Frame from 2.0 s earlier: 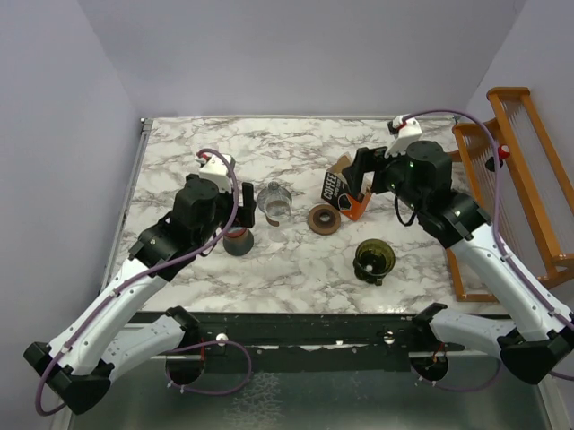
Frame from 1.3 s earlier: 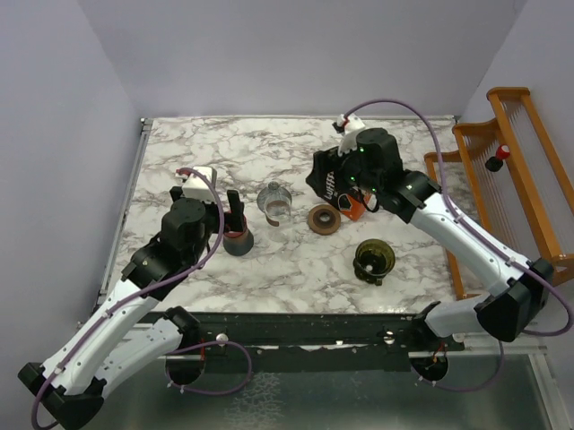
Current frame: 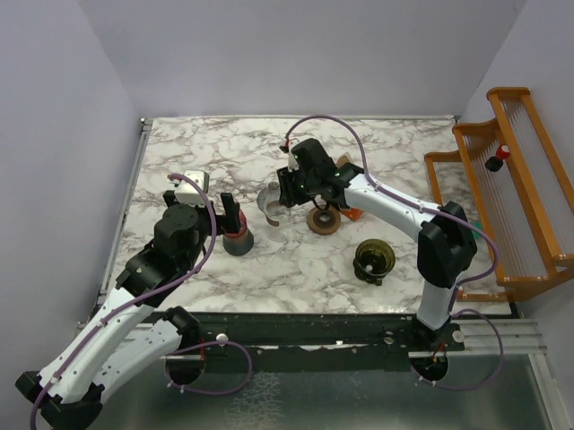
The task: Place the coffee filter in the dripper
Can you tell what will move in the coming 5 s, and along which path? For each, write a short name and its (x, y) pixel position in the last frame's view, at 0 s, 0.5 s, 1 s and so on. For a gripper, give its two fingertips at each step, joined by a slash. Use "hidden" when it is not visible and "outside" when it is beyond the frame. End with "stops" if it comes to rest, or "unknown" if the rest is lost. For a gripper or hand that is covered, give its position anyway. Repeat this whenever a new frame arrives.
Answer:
clear glass cup with brown band: (279, 216) (277, 218) (284, 227) (300, 254) (305, 259) (308, 262) stops
robot's right gripper: (280, 203)/(289, 199) (284, 204)/(284, 203) (290, 210)/(290, 210) (308, 235)/(308, 235) (318, 245)/(318, 245) (314, 245)/(321, 241) (329, 231)/(349, 224) (345, 256)/(366, 250) (352, 258)/(373, 254) (370, 246)/(391, 248) (382, 249)/(400, 255)

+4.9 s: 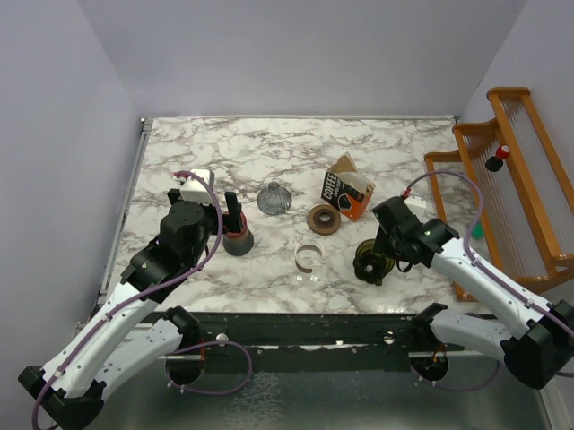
olive green dripper: (374, 261) (374, 261) (370, 260) (365, 257) (361, 245) (350, 227) (328, 224) (317, 241) (312, 248) stops
robot's left gripper: (204, 201)/(240, 204) (204, 200)/(240, 203) (204, 200)/(240, 203) (204, 200)/(240, 203) (204, 200)/(239, 203) (207, 201)/(242, 204) (216, 197)/(250, 203) (225, 204)/(258, 211) (223, 207)/(255, 214) stops
robot's right gripper: (380, 247)/(398, 252) (385, 256)/(400, 261) (385, 259)/(391, 261) (381, 255)/(383, 256) (380, 249)/(381, 249) (372, 220)/(373, 220) (344, 219)/(345, 219) (332, 232)/(333, 232) (327, 237)/(328, 237) stops

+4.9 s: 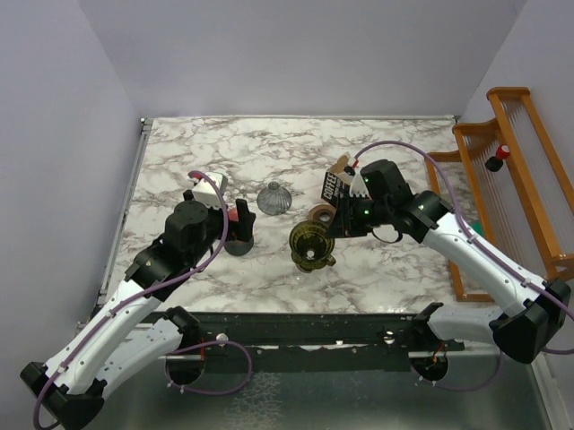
robot's right gripper: (326, 235)/(329, 235) (322, 237)/(328, 237) (318, 239)/(325, 238) (317, 241)/(323, 240) (315, 243)/(321, 242) (313, 236)/(325, 235) (330, 197)/(346, 194) (357, 181)/(374, 178) (359, 176)/(369, 174) (361, 178)/(368, 176) (365, 178)/(365, 178)

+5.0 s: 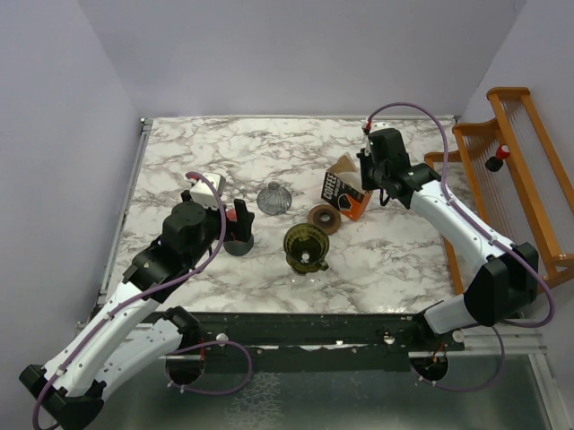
white paper coffee filter: (352, 186) (352, 186) (352, 183) (352, 175) (348, 166) (332, 159) (308, 154) (278, 165) (271, 172) (271, 178) (276, 184)
robot's left gripper: (220, 207)/(253, 213) (220, 206)/(253, 213) (220, 206)/(253, 213) (220, 206)/(253, 213) (222, 206)/(255, 213) (245, 192)/(274, 199) (276, 192)/(293, 196) (284, 188)/(290, 192) (282, 183)/(280, 190) (279, 185)/(278, 186) (283, 189)/(283, 189)
robot's right gripper: (365, 178)/(365, 178) (364, 178)/(364, 178) (363, 172)/(363, 172) (364, 159)/(364, 159) (360, 151)/(360, 151) (343, 140)/(343, 140) (322, 135)/(322, 135) (295, 143)/(295, 143) (290, 147)/(290, 147) (300, 150)/(300, 150) (311, 163)/(314, 159)

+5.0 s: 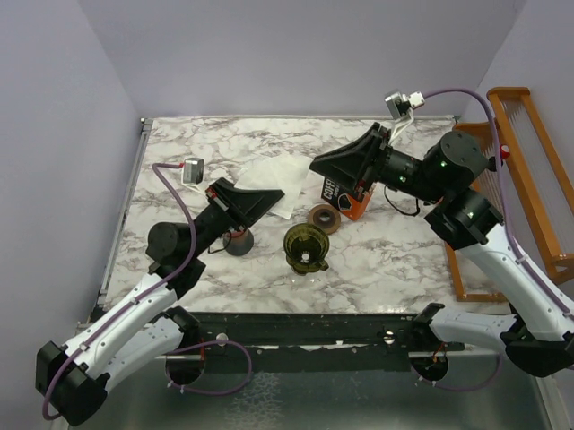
white paper coffee filter: (276, 184) (283, 199) (290, 215) (297, 231) (296, 229) (295, 228) (294, 226) (294, 225) (286, 219) (278, 203) (273, 186)
robot's left gripper: (282, 189)/(282, 189) (297, 209)/(297, 209) (300, 230)/(300, 230) (299, 241)/(299, 241) (298, 241)/(299, 245) (293, 236)/(296, 253) (297, 239)/(297, 240) (296, 241)/(296, 241) (293, 239)/(293, 239) (275, 206)/(275, 206) (265, 178)/(265, 178)
robot's right gripper: (311, 163)/(314, 159) (322, 178)/(338, 159) (307, 221)/(313, 197) (298, 232)/(300, 215) (296, 227)/(296, 227) (298, 225)/(298, 225) (296, 217)/(296, 217) (297, 217)/(297, 217) (296, 219)/(299, 205) (313, 193)/(327, 175) (306, 199)/(319, 187)

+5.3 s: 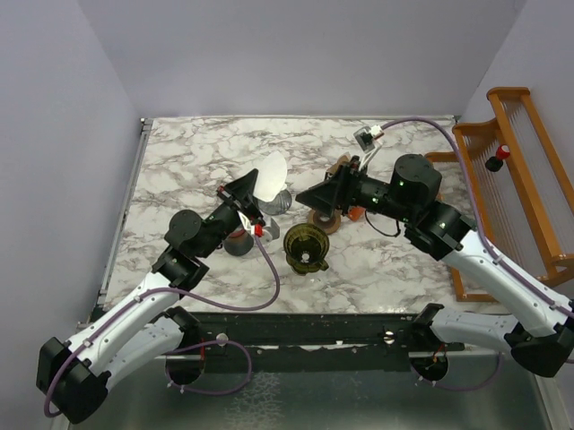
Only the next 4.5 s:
robot's right gripper: (297, 196)/(306, 191) (284, 183)/(287, 185) (280, 188)/(282, 190) (280, 187)/(280, 188) (278, 193)/(278, 193) (277, 193)/(278, 194) (276, 195)/(277, 196) (276, 193)/(276, 193) (273, 191)/(274, 192) (274, 196)/(275, 197)

